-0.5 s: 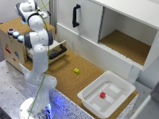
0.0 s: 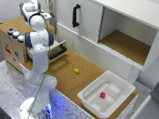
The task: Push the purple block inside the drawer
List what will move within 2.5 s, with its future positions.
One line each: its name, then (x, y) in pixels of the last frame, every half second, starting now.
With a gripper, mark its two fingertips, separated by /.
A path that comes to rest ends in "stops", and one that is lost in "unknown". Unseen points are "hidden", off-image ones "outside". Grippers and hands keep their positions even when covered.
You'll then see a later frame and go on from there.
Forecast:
gripper: (38, 27)/(38, 27) (41, 28)/(41, 28) (40, 26)/(40, 26) (36, 25)/(36, 25) (33, 26)/(33, 26) (34, 27)/(34, 27)

